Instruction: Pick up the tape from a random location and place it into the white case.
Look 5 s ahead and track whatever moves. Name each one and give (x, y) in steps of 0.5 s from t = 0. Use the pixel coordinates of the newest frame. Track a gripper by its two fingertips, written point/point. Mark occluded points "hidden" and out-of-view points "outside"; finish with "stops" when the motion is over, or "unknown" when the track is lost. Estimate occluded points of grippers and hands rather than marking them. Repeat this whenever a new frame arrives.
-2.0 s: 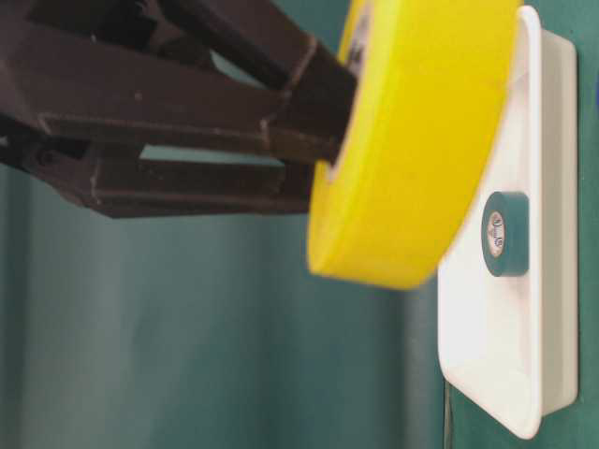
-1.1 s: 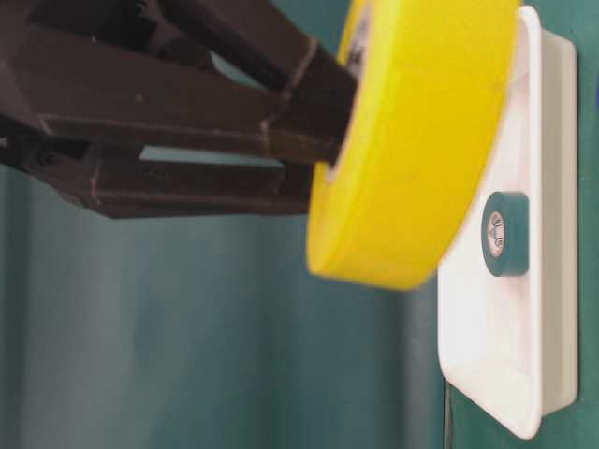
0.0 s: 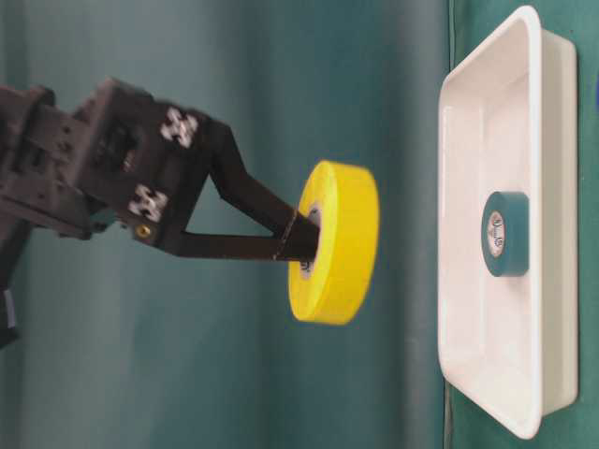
yellow tape roll: (334, 243) (309, 232) (314, 207) (327, 140) (332, 115) (332, 115) (332, 116) (343, 121) (385, 134) (467, 139) (501, 140)
robot's right gripper: (316, 249)/(308, 240) (294, 236)/(290, 221) (304, 212)/(300, 196) (324, 127)/(320, 114) (322, 126)/(318, 113) (322, 126)/(318, 113) (322, 127)/(318, 114) (327, 128)/(322, 115) (377, 146)/(370, 133) (455, 156)/(444, 143) (489, 156)/(477, 143)

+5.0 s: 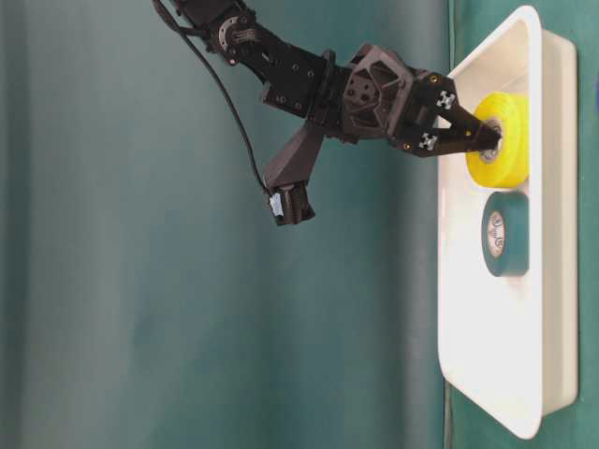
yellow tape roll: (501, 140) (505, 138) (518, 138) stops
robot's right gripper: (489, 156)/(477, 143) (490, 152)/(478, 139) (498, 162)/(468, 130) (445, 150)/(420, 119) (344, 130)/(329, 99) (345, 143)/(332, 114) (347, 178)/(336, 157) (309, 162)/(305, 144) (221, 41)/(236, 47) outside outside

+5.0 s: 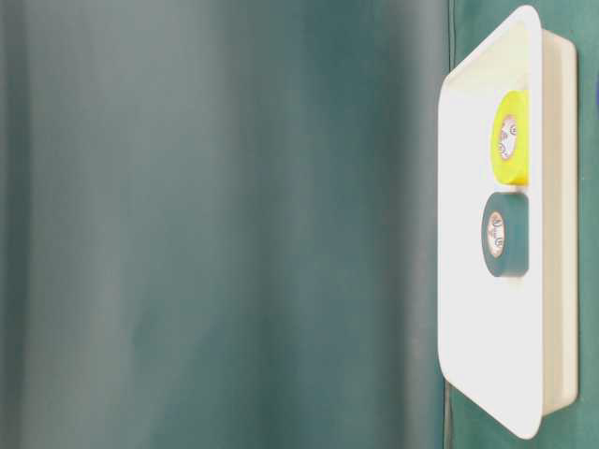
robot's left gripper: outside outside outside outside outside outside (271, 387)/outside (402, 373)/outside (479, 373)/outside (477, 367)/outside (478, 368)/outside

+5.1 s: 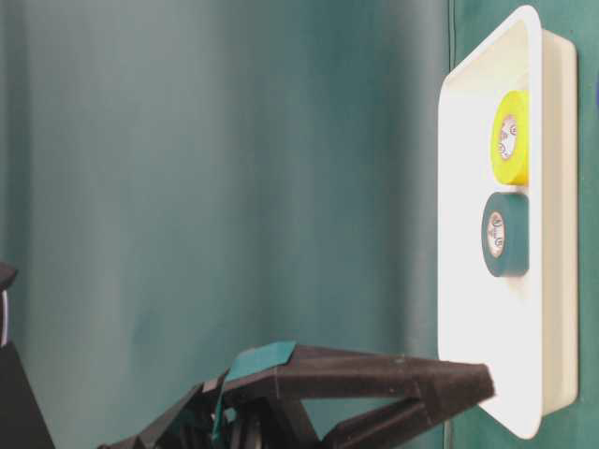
robot's left gripper: (478, 368)/outside (493, 358)/outside outside outside outside outside outside outside outside outside outside

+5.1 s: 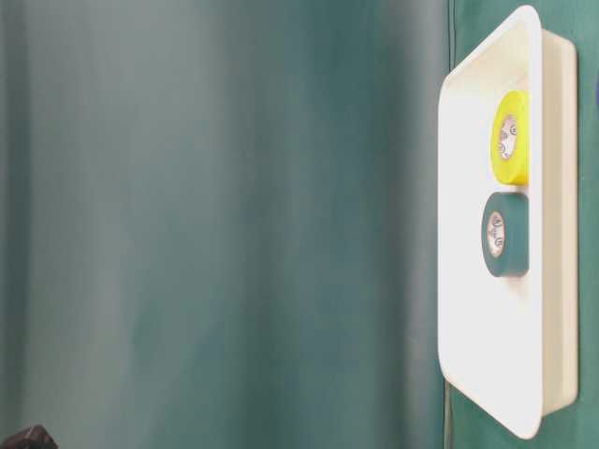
red tape roll: hidden hidden (204, 415) (242, 405) (272, 403) (281, 406) (294, 343) (300, 319) (300, 320) (333, 320) (389, 319)
robot's left gripper: outside outside (213, 379)/(207, 393) (238, 351)/(236, 350) (267, 401)/(267, 396) (277, 403)/(277, 397) (286, 323)/(287, 316) (290, 320)/(291, 312) (290, 320)/(291, 313) (295, 322)/(296, 315) (377, 320)/(381, 312)

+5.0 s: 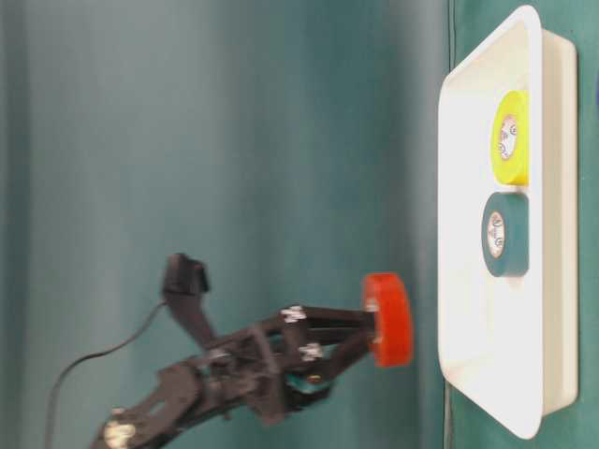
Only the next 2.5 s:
red tape roll: (387, 319) (472, 328) (490, 329) (515, 328) stops
robot's left gripper: (376, 319)/(379, 312) (461, 326)/(467, 319) (469, 327)/(475, 320) (459, 334)/(485, 308) (404, 322)/(423, 297) (343, 320)/(356, 300)

